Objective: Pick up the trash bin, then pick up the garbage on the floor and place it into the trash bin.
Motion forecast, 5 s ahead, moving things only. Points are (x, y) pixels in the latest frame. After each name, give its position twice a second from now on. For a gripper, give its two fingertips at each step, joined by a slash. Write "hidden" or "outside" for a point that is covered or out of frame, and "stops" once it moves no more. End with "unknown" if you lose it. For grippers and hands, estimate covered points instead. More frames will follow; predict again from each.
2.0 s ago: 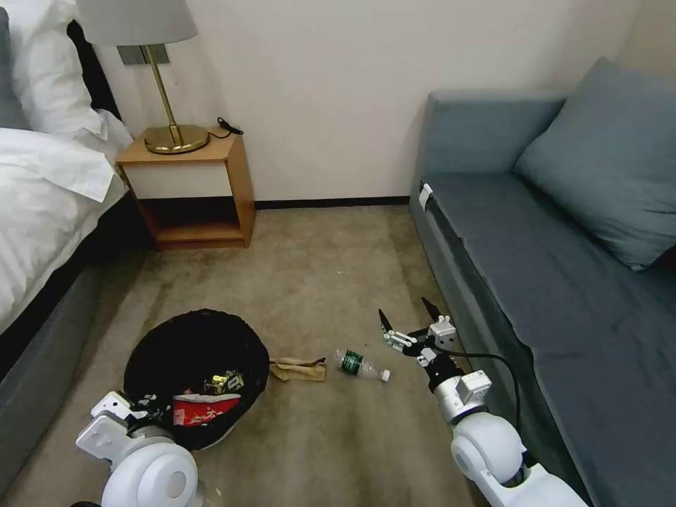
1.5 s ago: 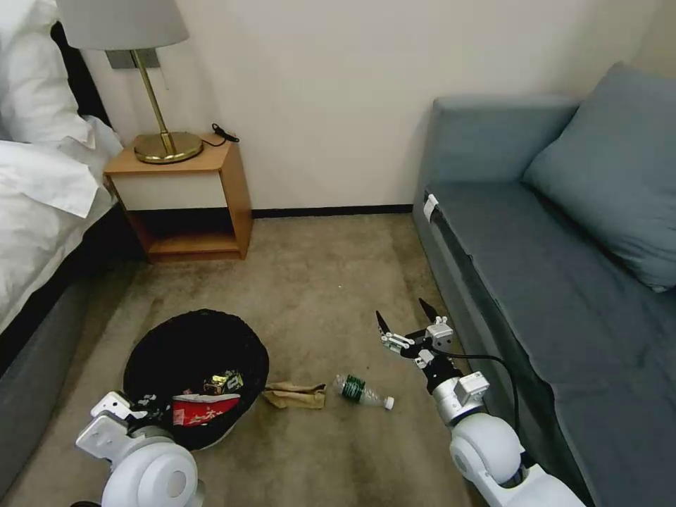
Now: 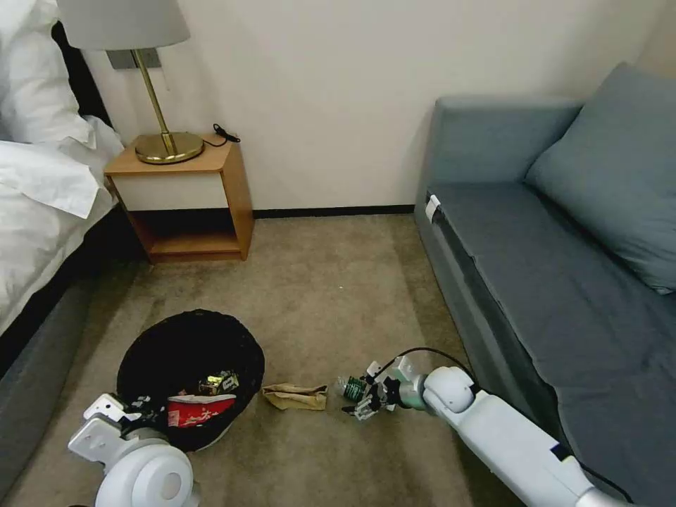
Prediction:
plastic bottle with green label: (362, 392) (362, 392) (364, 392) (365, 390) (365, 379) (341, 338) (279, 295) (206, 331) (178, 360) (193, 398) (190, 408)
robot's right gripper: (361, 379)/(343, 408) (362, 377)/(344, 405) (361, 375)/(343, 402) (361, 379)/(348, 398) (361, 384)/(355, 392) (345, 311)/(338, 319) (251, 289)/(244, 302) (160, 338)/(152, 354) (180, 341)/(169, 364) (193, 327)/(170, 372) (271, 249)/(248, 285)

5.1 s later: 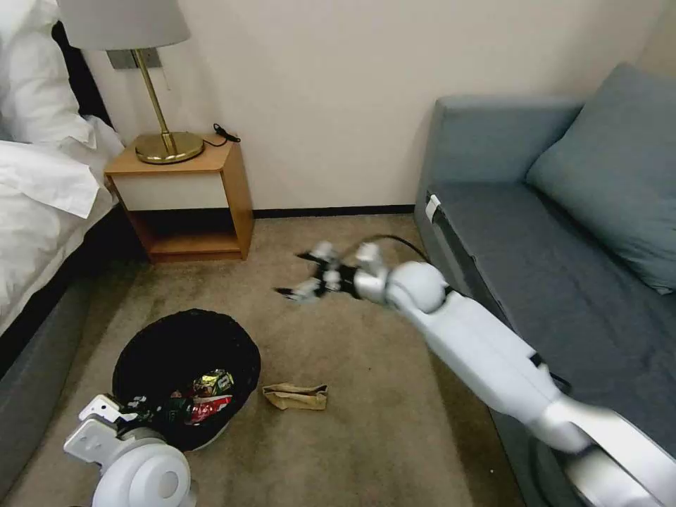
crumpled brown paper bag: (295, 396) (295, 396) (295, 396) (295, 396) (298, 395) (301, 394) (263, 383) (215, 369) (166, 355) (166, 353) (178, 362)
robot's right gripper: (288, 252)/(265, 285) (346, 339)/(331, 371) (312, 377)/(299, 412) (304, 378)/(292, 412) (303, 389)/(296, 410) (306, 392)/(305, 395) (343, 356)/(343, 356) (313, 286)/(313, 286) (191, 345)/(191, 345) (184, 359)/(183, 359) (194, 346)/(187, 365)

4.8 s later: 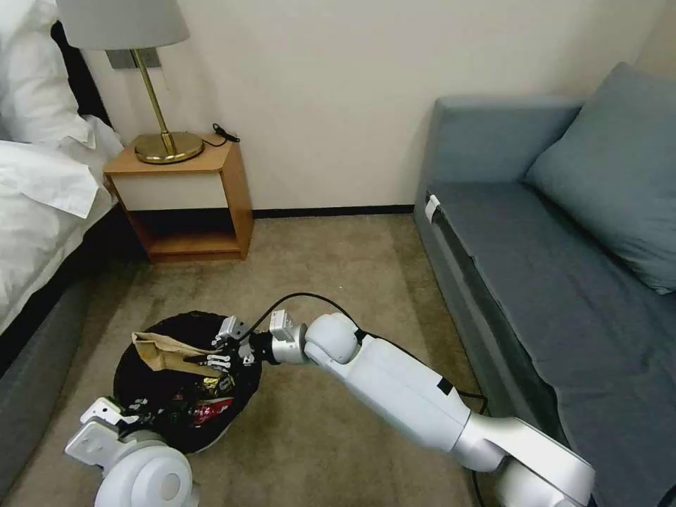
trash bin with black liner: (188, 382) (188, 382) (188, 382) (190, 381) (192, 381) (195, 381) (200, 381) (224, 383) (231, 383) stops
plastic bottle with green label: (190, 411) (190, 412) (189, 413) (191, 411) (193, 412) (195, 412) (200, 410) (228, 406) (236, 404) stops
crumpled brown paper bag: (173, 355) (186, 373) (197, 386) (199, 384) (200, 385) (203, 386) (207, 382) (236, 383) (243, 383) stops
robot's left gripper: (132, 404)/(133, 404) (133, 405)/(133, 405) (133, 405)/(134, 404) (138, 402)/(138, 402) (138, 403)/(138, 402) (141, 403)/(141, 403) (144, 402)/(145, 402) (181, 399)/(181, 399) (189, 405)/(191, 402) (157, 397)/(179, 372) (140, 328)/(202, 318)
robot's right gripper: (192, 349)/(189, 359) (202, 338)/(189, 374) (291, 255)/(262, 284) (411, 270)/(373, 281) (437, 283)/(396, 288) (435, 296)/(393, 298) (431, 304)/(389, 304) stops

